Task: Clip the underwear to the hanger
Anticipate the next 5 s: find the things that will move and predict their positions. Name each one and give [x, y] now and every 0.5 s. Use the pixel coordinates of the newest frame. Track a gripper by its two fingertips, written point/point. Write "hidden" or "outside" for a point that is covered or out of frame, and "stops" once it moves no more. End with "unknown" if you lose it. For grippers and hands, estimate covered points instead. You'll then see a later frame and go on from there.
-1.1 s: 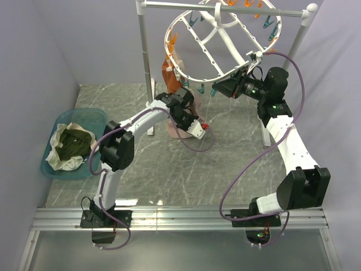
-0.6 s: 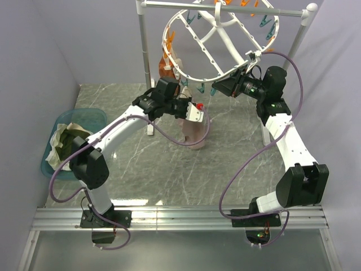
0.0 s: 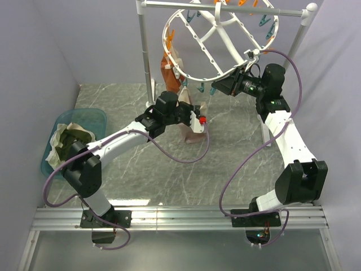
pale pink underwear: [192, 117] [198, 114] [198, 114] [199, 114] [199, 114] [199, 113] [200, 113] [200, 113] [200, 112] [199, 110] [198, 109]
white round clip hanger: [221, 35] [220, 35] [222, 35] [222, 35] [224, 35] [224, 35] [225, 35] [226, 36] [226, 36] [228, 36] [225, 36]
rust-orange underwear: [171, 70] [170, 69] [173, 69] [173, 68] [174, 68] [175, 68] [176, 67] [176, 67] [177, 67] [179, 66] [175, 67]
robot's left gripper: [200, 108]/[200, 108] [205, 100]/[205, 100] [208, 99]/[208, 99] [208, 97]/[208, 97] [209, 97]/[209, 97] [210, 98]/[210, 98] [210, 97]/[210, 97] [211, 94]/[211, 94] [210, 93]/[210, 93] [210, 88]/[210, 88] [210, 88]/[210, 88]

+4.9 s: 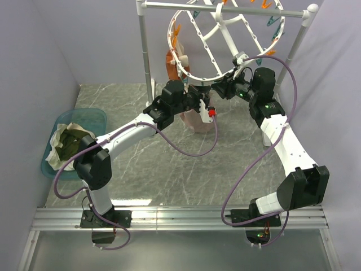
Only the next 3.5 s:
pale pink underwear: [198, 110] [197, 107] [199, 105] [200, 105] [198, 103] [192, 105] stops
rust-orange underwear: [177, 66] [169, 69] [170, 69] [175, 68] stops
robot's left gripper: [210, 88]/[210, 88] [209, 87]/[209, 87] [209, 87]/[209, 87] [208, 86]/[208, 86] [203, 86]/[203, 92] [183, 90]/[189, 112] [144, 95]/[161, 106] [128, 120]/[145, 121]
robot's right gripper: [212, 85]/[216, 82] [210, 90]/[219, 85] [211, 90]/[222, 84] [217, 86]/[228, 81] [218, 85]/[230, 80] [220, 96]/[233, 89] [227, 112]/[244, 106] [230, 136]/[247, 132]

